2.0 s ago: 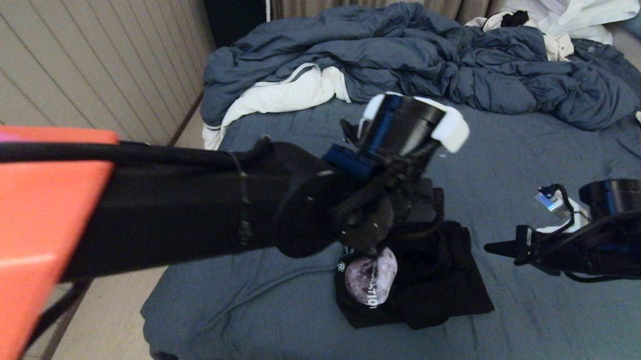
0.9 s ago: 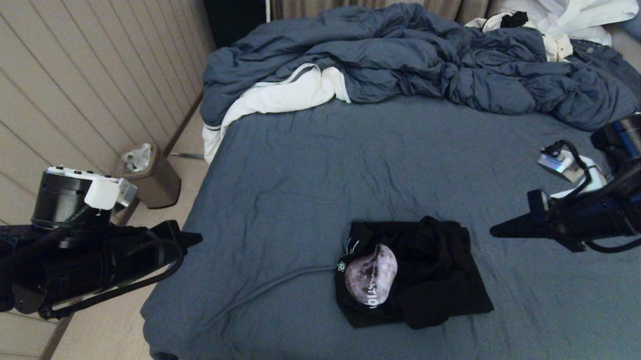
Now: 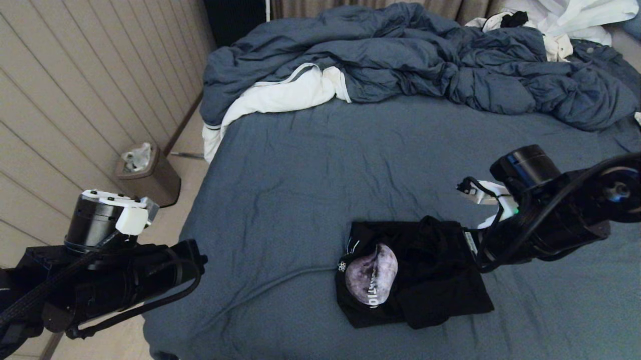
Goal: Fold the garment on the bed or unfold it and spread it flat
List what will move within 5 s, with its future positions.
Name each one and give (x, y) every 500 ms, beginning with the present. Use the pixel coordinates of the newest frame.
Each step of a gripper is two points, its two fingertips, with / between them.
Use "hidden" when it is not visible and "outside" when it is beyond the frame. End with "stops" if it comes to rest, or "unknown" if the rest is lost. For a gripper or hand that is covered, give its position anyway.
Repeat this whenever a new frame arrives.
robot's left gripper: (205, 261)/(206, 261) (208, 265)/(209, 264) (209, 265)/(210, 265) (213, 269)/(214, 268) (216, 271)/(217, 270) (218, 274)/(219, 273) (219, 276)/(220, 275) (220, 275)/(221, 275) (221, 278)/(222, 278) stops
robot's right gripper: (443, 266)/(470, 264) (428, 272)/(466, 268) (421, 281)/(457, 278) (433, 279)/(435, 279) (453, 253)/(456, 253) (464, 257)/(467, 257) (462, 263)/(465, 264) (454, 262)/(480, 262) (483, 269)/(521, 271) (492, 306)/(534, 305) (475, 315)/(516, 312)

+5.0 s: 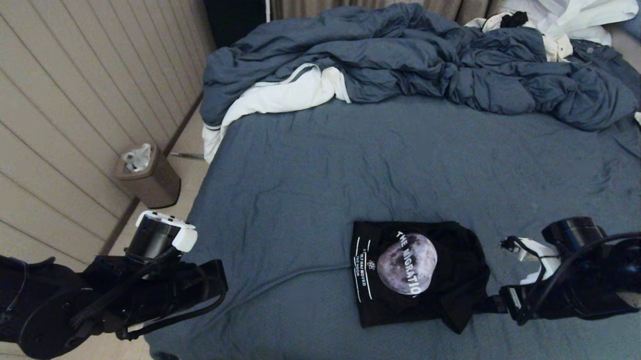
robot's left gripper: (222, 282)/(223, 282) (224, 284)/(225, 284) (225, 286)/(226, 286) (226, 287)/(227, 287) (228, 290)/(229, 289) (228, 290)/(229, 290) (229, 290)/(230, 290) (229, 292)/(230, 291) (231, 293)/(232, 293) (242, 273)/(243, 272) (296, 248)/(296, 247)
robot's right gripper: (475, 315)/(516, 312) (462, 305)/(503, 306) (451, 293)/(491, 297) (440, 286)/(478, 290) (449, 288)/(468, 290) (464, 281)/(466, 282) (481, 271)/(483, 271) (472, 280)/(489, 280) (482, 266)/(515, 266) (488, 233)/(511, 234) (468, 250)/(469, 250)

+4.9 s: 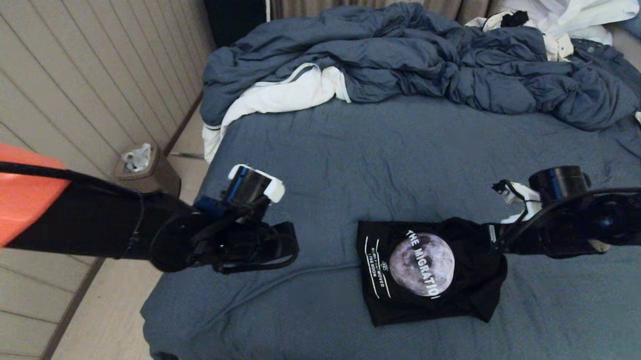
black T-shirt with moon print: (430, 270) (431, 270) (432, 271) (433, 271) (434, 271) (434, 271) (434, 271) (434, 271) (434, 271) (439, 267) (446, 263)
robot's left gripper: (287, 249)/(288, 248) (332, 256)/(333, 256) (370, 270)/(371, 270) (379, 271)/(380, 271) (378, 271)/(379, 271) (375, 269)/(376, 269) (370, 270)/(371, 270) stops
robot's right gripper: (472, 247)/(474, 247) (459, 255)/(460, 255) (466, 259)/(467, 259) (485, 259)/(487, 259) (499, 251)/(500, 251) (476, 239)/(477, 239) (443, 244)/(461, 247) (430, 255)/(457, 258) (442, 262)/(443, 262) (448, 239)/(449, 239) (470, 224)/(471, 224)

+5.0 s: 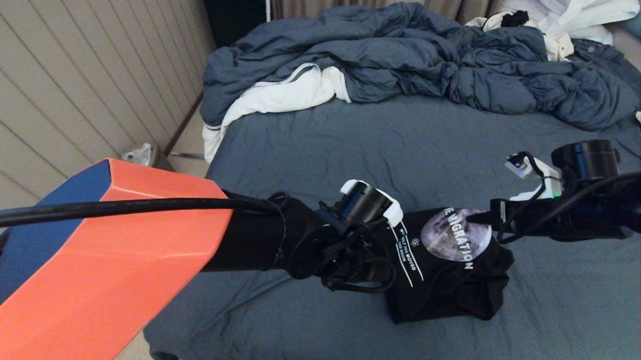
robot's left gripper: (370, 271)/(371, 271) (370, 272)/(371, 272) (370, 273)/(371, 273) (368, 273)/(369, 273) (367, 259)/(368, 259) (364, 254)/(365, 254) (366, 261)/(367, 261) (399, 273)/(400, 273) (428, 285)/(430, 285) (400, 278)/(401, 278) (373, 276)/(388, 271)
robot's right gripper: (470, 224)/(471, 224) (496, 230)/(497, 230) (512, 251)/(513, 251) (500, 255)/(521, 257) (509, 231)/(531, 236) (492, 222)/(493, 222) (467, 235)/(468, 235) (471, 235)/(472, 236) (493, 277)/(495, 277) (492, 275)/(494, 275) (501, 238)/(502, 238)

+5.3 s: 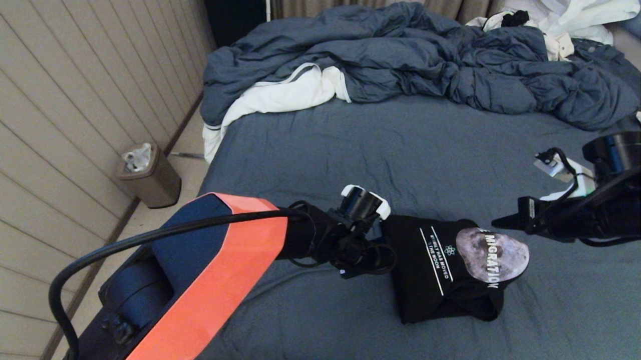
robot's left gripper: (372, 272)/(401, 264) (386, 284)/(430, 284) (382, 282)/(431, 282) (378, 272)/(429, 268) (381, 268)/(422, 264) (375, 268)/(376, 268) (320, 272)/(321, 271) (315, 271)/(316, 270) (314, 274)/(315, 273) stops
robot's right gripper: (495, 229)/(496, 229) (498, 231)/(499, 231) (489, 238)/(490, 239) (474, 246)/(476, 246) (466, 248)/(467, 248) (462, 244)/(464, 245) (497, 241)/(502, 242) (507, 253)/(537, 253) (510, 294)/(551, 292) (483, 301)/(528, 303) (478, 301)/(525, 305)

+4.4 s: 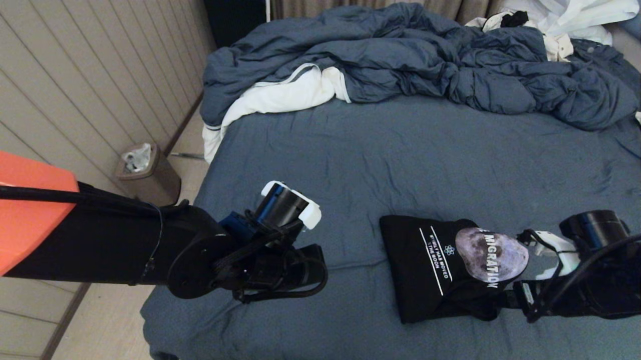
robot's right gripper: (488, 308)/(533, 307) (479, 301)/(526, 305) (485, 301)/(514, 303) (497, 300)/(499, 301) (493, 291)/(506, 294) (480, 291)/(517, 299) (467, 284)/(509, 294) (476, 288)/(498, 293) (490, 284)/(491, 284) (505, 296)/(506, 296) (496, 300)/(516, 302)

